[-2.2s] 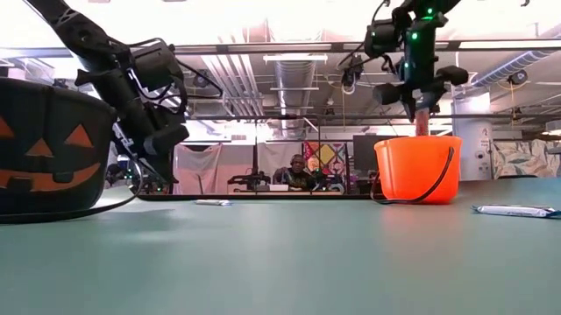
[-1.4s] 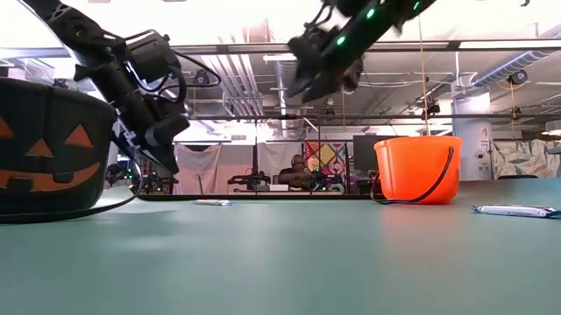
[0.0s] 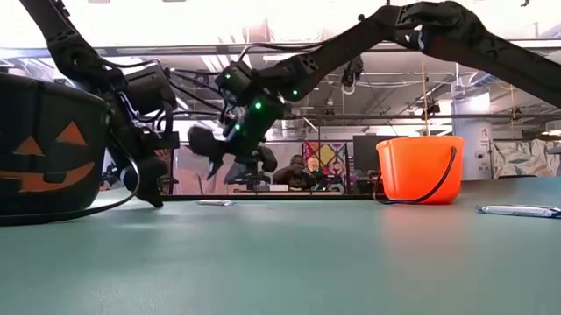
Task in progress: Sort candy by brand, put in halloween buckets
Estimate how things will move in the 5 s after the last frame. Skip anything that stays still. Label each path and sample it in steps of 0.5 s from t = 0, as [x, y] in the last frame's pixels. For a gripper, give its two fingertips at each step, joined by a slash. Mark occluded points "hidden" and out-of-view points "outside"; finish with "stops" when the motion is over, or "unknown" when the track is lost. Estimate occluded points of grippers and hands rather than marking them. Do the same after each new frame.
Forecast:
white and blue candy bar: [215, 202] [216, 203] [217, 203] [224, 202] [223, 203] [225, 204] [255, 207] [289, 207] [289, 207] [289, 207] [283, 207]
robot's left gripper: [156, 208]/[156, 208] [156, 196]/[156, 196] [153, 195]/[153, 195] [152, 188]/[152, 188] [155, 185]/[155, 185] [154, 185]/[154, 185] [150, 186]/[150, 186] [156, 162]/[156, 162] [188, 138]/[188, 138] [199, 94]/[199, 94] [169, 33]/[169, 33]
robot's right gripper: [212, 177]/[227, 180] [221, 198]/[221, 198] [215, 197]/[215, 197] [214, 197]/[214, 197] [229, 190]/[230, 191] [229, 206]/[229, 206] [270, 203]/[270, 203] [292, 114]/[298, 115] [313, 155]/[323, 161] [292, 188]/[296, 190] [283, 216]/[284, 215]

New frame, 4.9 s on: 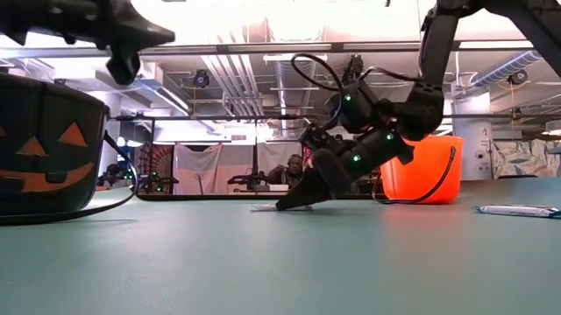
white and blue candy bar: [282, 207] [284, 207] [305, 206] [383, 113] [397, 169] [406, 202] stops
robot's left gripper: [175, 36]/[175, 36] [159, 17]/[159, 17] outside outside outside outside outside [121, 9]/[121, 9] [123, 30]/[123, 30] [121, 24]/[121, 24] [120, 17]/[120, 17]
robot's right gripper: [281, 209]/[283, 210] [293, 236]/[294, 234] [303, 207]/[305, 206] [367, 106]/[368, 106] [401, 105]/[401, 105] [448, 109]/[454, 114] [447, 182]/[452, 183] [446, 185]/[446, 185] [427, 181]/[427, 181] [416, 207]/[416, 207] [426, 204]/[426, 204]

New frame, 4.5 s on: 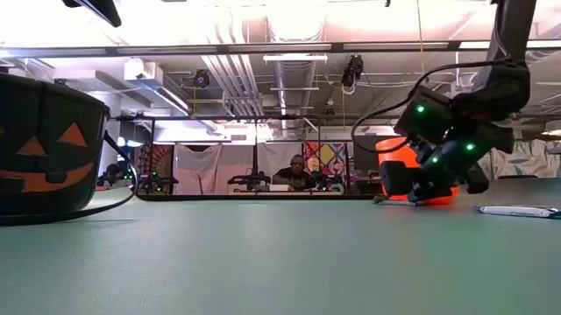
white and blue candy bar: [401, 202] [403, 202] [405, 203] [402, 201] [380, 192] [356, 216] [344, 211] [342, 211] [363, 167] [392, 20] [416, 9]
robot's left gripper: [121, 24]/[121, 24] [120, 17]/[120, 17] [121, 16]/[121, 16] [122, 19]/[122, 19] [119, 28]/[119, 28] [120, 28]/[120, 28] outside outside outside outside outside
robot's right gripper: [416, 207]/[416, 207] [426, 204]/[426, 204] [432, 195]/[432, 195] [421, 197]/[421, 197] [401, 213]/[401, 213] [368, 173]/[373, 177] [347, 218]/[335, 219] [365, 274]/[355, 269] [345, 167]/[345, 167] [389, 17]/[389, 18] [412, 8]/[413, 10]

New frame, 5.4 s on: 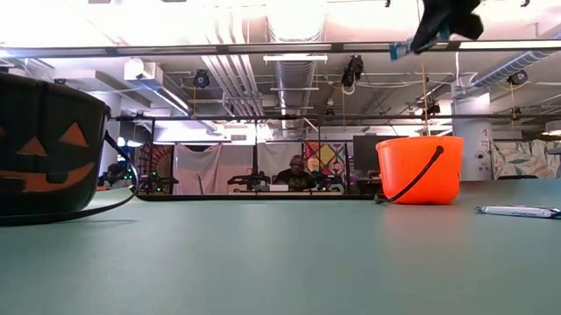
white and blue candy bar: [419, 43] [401, 115] hidden hidden hidden hidden hidden hidden hidden hidden hidden
white and blue candy bar: hidden hidden [107, 234] [229, 225] stops
white and blue candy bar: hidden hidden [139, 240] [217, 242] stops
robot's left gripper: outside outside [87, 231]/[87, 231] [215, 203]/[215, 203] [215, 69]/[215, 69] [136, 35]/[136, 35] [122, 55]/[122, 55] [123, 48]/[123, 48] [126, 55]/[126, 55] [128, 65]/[128, 65] [128, 65]/[128, 65]
robot's right gripper: [412, 51]/[413, 52] [406, 118]/[407, 118] [401, 144]/[408, 144] [396, 75]/[411, 83] [361, 3]/[367, 31] outside outside/[315, 14] outside/[299, 1] outside/[296, 7] stops

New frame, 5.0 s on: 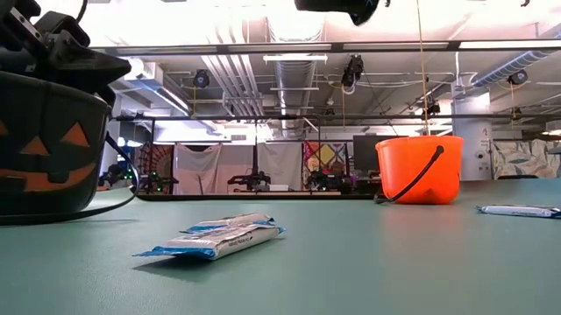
white and blue candy bar: [229, 225] [229, 225] [229, 225] [229, 225] [229, 225] [229, 225] [220, 225] [241, 223] [283, 221] [306, 220] [306, 220]
robot's right gripper: outside/[295, 6] outside [307, 31]/[317, 31] [331, 13]/[351, 52] [301, 85]/[330, 113] [247, 175]/[293, 193] [199, 201]/[241, 217] [222, 199]/[263, 208] [254, 201]/[295, 205] [289, 186]/[329, 186] [300, 201]/[339, 201]

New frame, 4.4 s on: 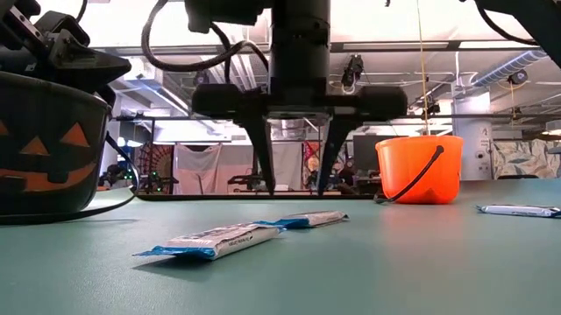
white and blue candy bar: [306, 220] [306, 220] [307, 220] [310, 218] [322, 212] [325, 190] [326, 181] [335, 192] [345, 206] [349, 212] [349, 212]
robot's right gripper: [280, 191]/[320, 192] [296, 195]/[335, 195] [307, 234]/[346, 234] [322, 246]/[344, 248] [333, 215]/[345, 215] [341, 181]/[346, 180] [334, 157]/[334, 157] [349, 177]/[349, 177] [352, 183]/[358, 181] [337, 186]/[373, 187] [338, 220]/[379, 221]

